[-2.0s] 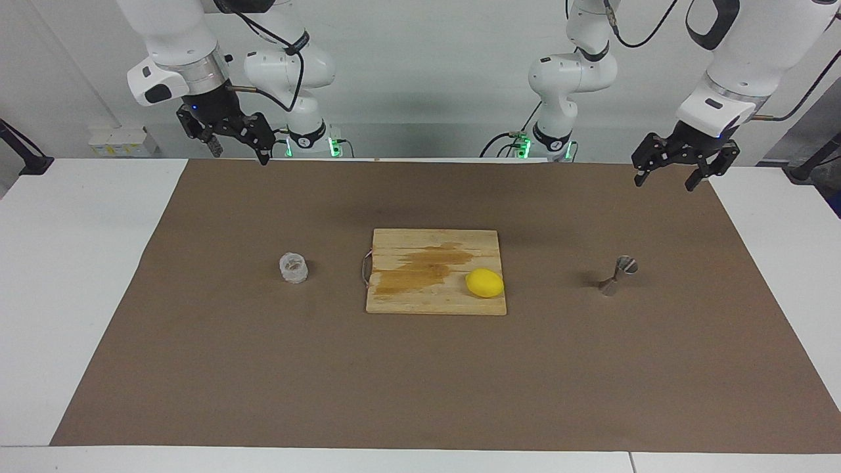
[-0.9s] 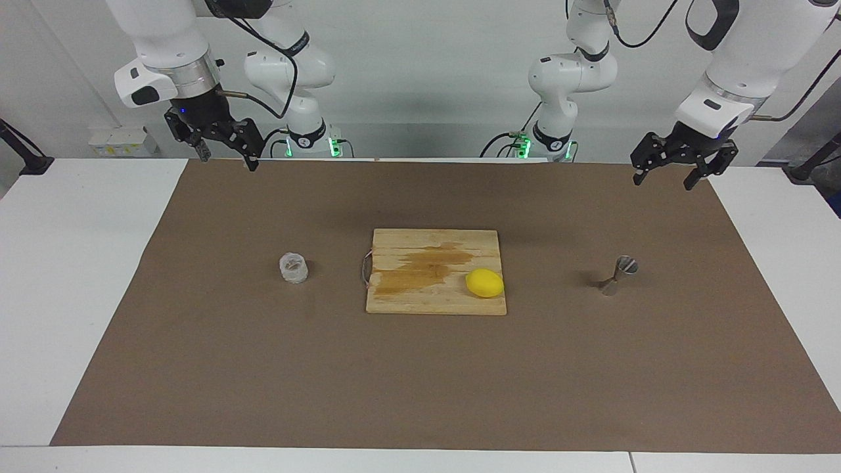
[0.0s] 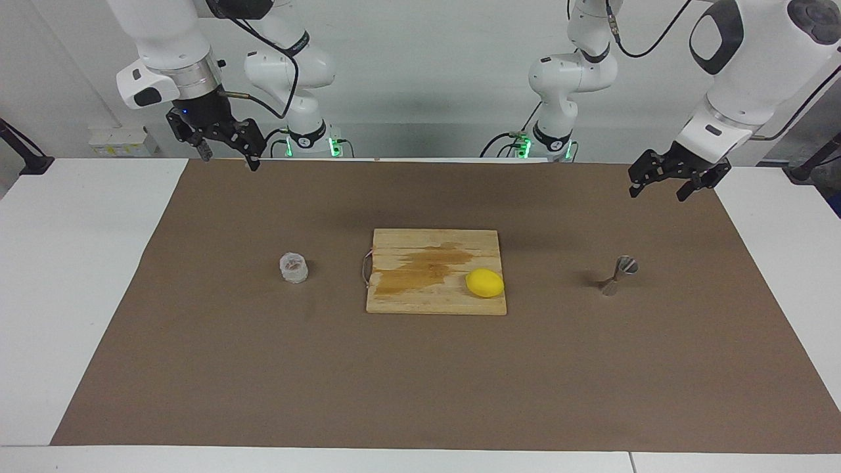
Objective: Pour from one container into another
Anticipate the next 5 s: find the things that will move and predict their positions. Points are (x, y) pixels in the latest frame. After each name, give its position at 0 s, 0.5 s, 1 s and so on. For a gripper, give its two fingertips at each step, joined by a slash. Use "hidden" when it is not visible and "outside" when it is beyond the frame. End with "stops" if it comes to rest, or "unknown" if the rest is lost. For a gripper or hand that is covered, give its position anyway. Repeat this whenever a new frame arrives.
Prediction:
robot's left gripper: (633, 223)/(664, 217) (635, 248)/(649, 229) (649, 271)/(647, 245) (645, 288)/(638, 258) (634, 292)/(626, 260) (630, 294)/(620, 262) (627, 293)/(616, 261) (624, 289)/(616, 262) (621, 285)/(614, 261) stops

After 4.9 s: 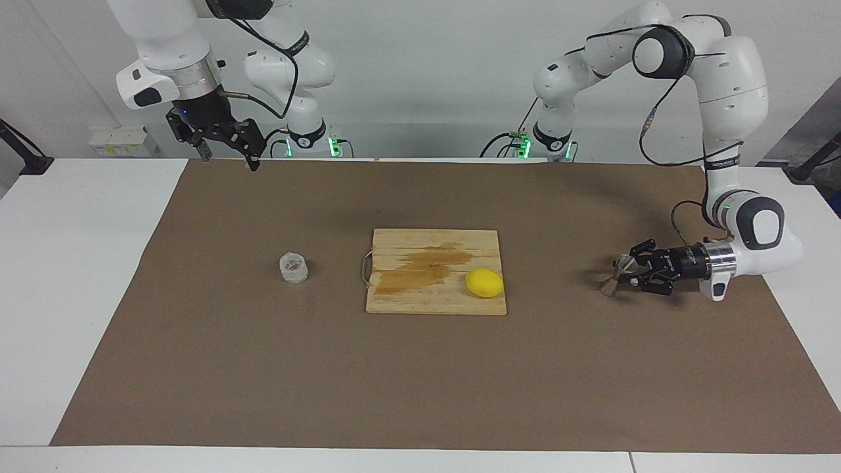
metal jigger: (619, 276) (619, 276) (619, 276) (619, 277) (615, 278) (608, 277) (584, 272) (493, 260) (456, 253) (422, 244) (431, 243)
robot's left gripper: (621, 280)/(616, 265) (622, 281)/(616, 266) (621, 281)/(616, 267) (620, 281)/(615, 269) (620, 283)/(614, 271) (608, 279)/(603, 266) (556, 277)/(551, 264) (482, 265)/(478, 252) (430, 256)/(426, 244) (405, 248)/(402, 236) (428, 251)/(425, 241)

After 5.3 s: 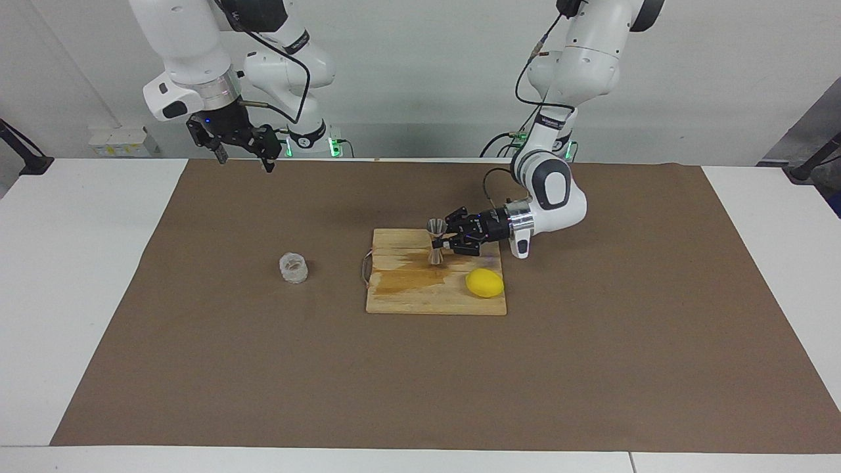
robot's left gripper: (434, 248)/(431, 238) (440, 246)/(437, 236) (439, 247)/(436, 238) (439, 249)/(436, 237) (444, 254)/(437, 231) (450, 258)/(440, 232) (462, 258)/(453, 232) (492, 258)/(485, 231) (538, 253)/(535, 227) (580, 255)/(582, 231) (600, 253)/(614, 235)
robot's right gripper: (226, 160)/(269, 168) (226, 162)/(270, 169) (226, 162)/(270, 169) (226, 162)/(270, 169) (226, 162)/(270, 168) (227, 173)/(273, 172) (234, 191)/(278, 180) (245, 212)/(281, 191) (261, 235)/(286, 207) (276, 261)/(292, 230) (291, 279)/(301, 248)

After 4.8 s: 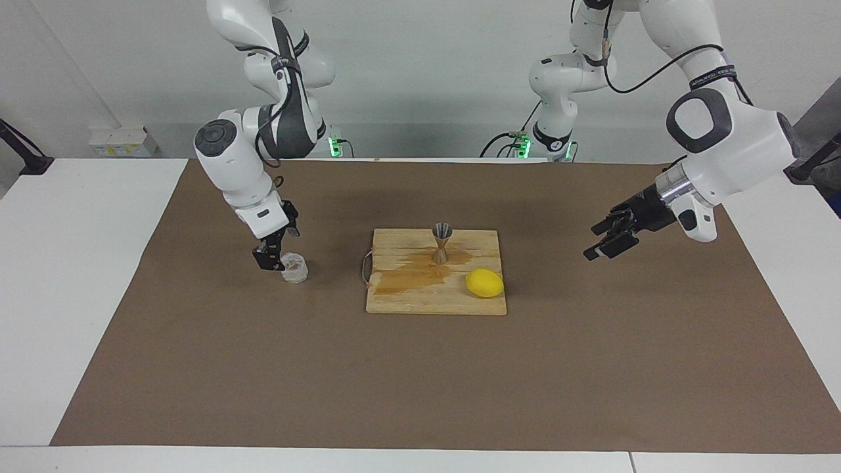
small clear glass: (293, 268) (293, 268) (293, 268) (293, 268) (293, 268) (294, 268) (296, 267) (296, 265) (300, 265) (323, 261) (346, 252)
robot's left gripper: (594, 255)/(602, 234) (607, 250)/(632, 236) (620, 236)/(660, 233) (617, 201)/(661, 203) (620, 192)/(667, 196) (628, 195)/(674, 199) (634, 183)/(681, 186) (641, 177)/(689, 181) stops
robot's right gripper: (286, 275)/(298, 244) (286, 281)/(295, 251) (289, 279)/(297, 249) (292, 282)/(299, 252) (294, 284)/(302, 254) (296, 286)/(303, 256) (299, 283)/(304, 262) (300, 281)/(304, 265) (306, 280)/(310, 264) (325, 279)/(329, 262) (349, 271)/(354, 254)

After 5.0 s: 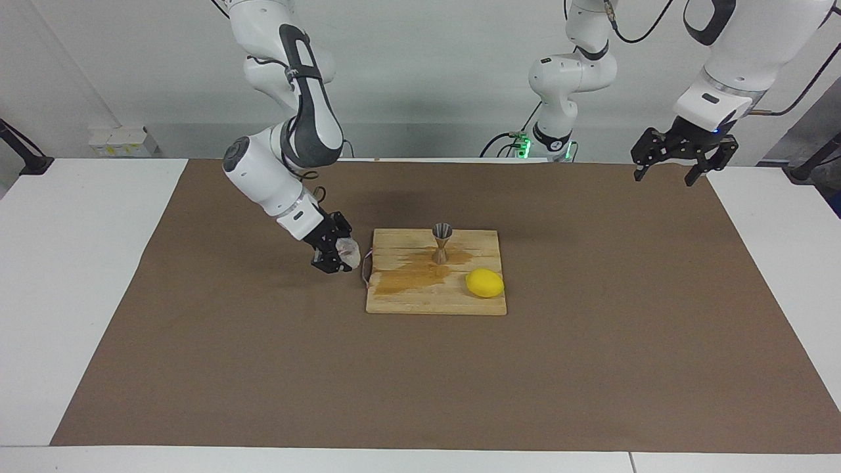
small clear glass: (347, 252) (364, 245) (393, 231) (397, 226) (413, 219) (415, 220) (417, 221) (418, 222) (421, 225) stops
robot's right gripper: (349, 271)/(354, 254) (366, 264)/(372, 246) (392, 250)/(395, 233) (401, 241)/(404, 224) (410, 238)/(414, 222) (410, 239)/(413, 223) (413, 241)/(416, 225) (414, 240)/(415, 225) (417, 242)/(418, 228) stops

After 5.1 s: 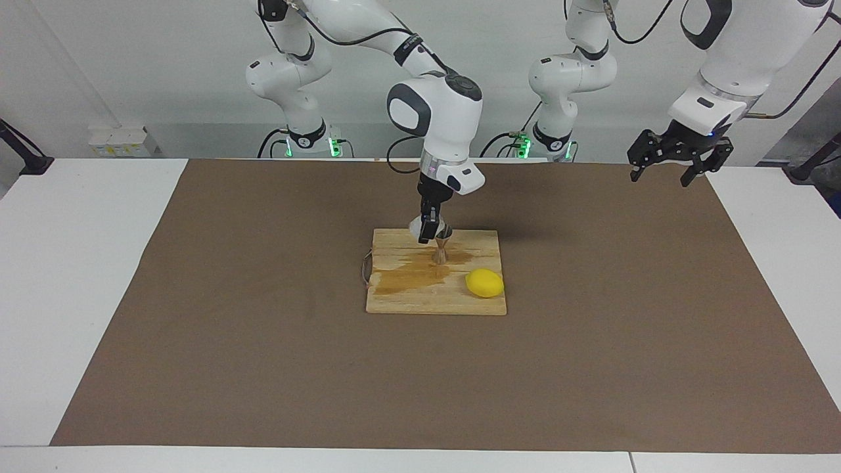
robot's right gripper: (422, 243)/(421, 229) (422, 241)/(420, 227) (420, 242)/(418, 229) (424, 239)/(420, 226) (423, 239)/(419, 226) (423, 239)/(419, 226) (423, 239)/(419, 226) (423, 239)/(420, 225) (417, 239)/(417, 225) (414, 240)/(416, 226) (400, 248)/(404, 233)

